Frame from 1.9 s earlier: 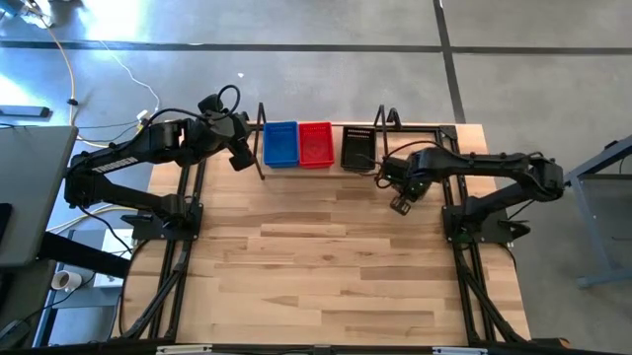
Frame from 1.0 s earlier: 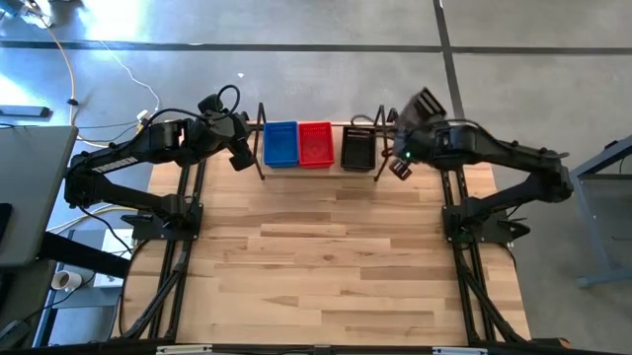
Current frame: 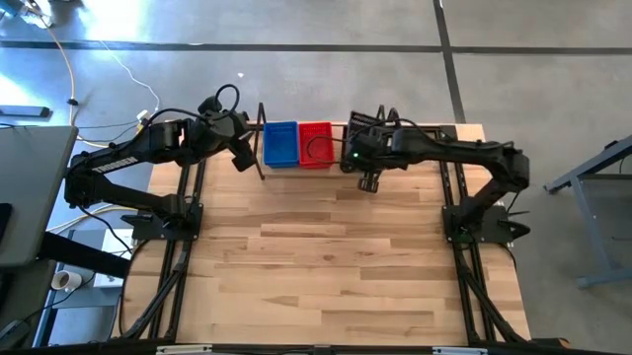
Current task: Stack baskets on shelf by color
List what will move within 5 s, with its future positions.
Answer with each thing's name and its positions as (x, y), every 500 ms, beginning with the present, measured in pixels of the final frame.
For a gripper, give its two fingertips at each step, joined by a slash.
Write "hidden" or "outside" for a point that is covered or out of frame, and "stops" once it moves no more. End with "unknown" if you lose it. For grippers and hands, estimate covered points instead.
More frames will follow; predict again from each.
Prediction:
robot's right gripper: (364, 160)/(364, 160) (363, 163)/(363, 163) (362, 163)/(362, 163) (365, 160)/(365, 155) (356, 165)/(357, 160) (348, 165)/(350, 160) (342, 159)/(345, 154) (315, 138)/(319, 134) (308, 103)/(312, 100) (313, 125)/(317, 123) (315, 138)/(320, 136)

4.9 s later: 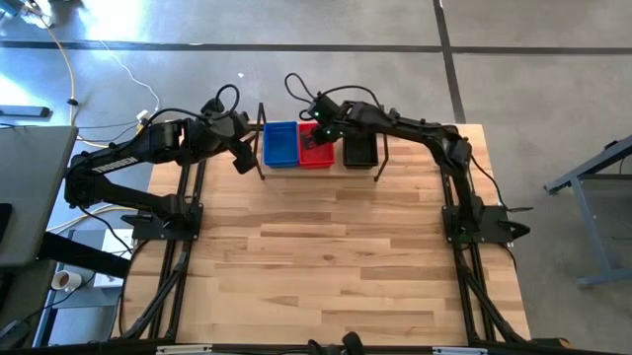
robot's left gripper: (248, 122)/(256, 134) (248, 122)/(256, 135) (248, 122)/(256, 134) (251, 126)/(258, 138) (248, 147)/(254, 158) (246, 157)/(252, 167) (242, 165)/(246, 176) (238, 169)/(243, 179) stops
robot's right gripper: (315, 136)/(320, 134) (321, 137)/(326, 135) (326, 138)/(331, 136) (326, 137)/(331, 134) (331, 129)/(336, 125) (358, 116)/(363, 113) (382, 123)/(387, 120) (409, 140)/(413, 137) (428, 153)/(430, 150) (428, 176)/(428, 172) (402, 193)/(402, 188)

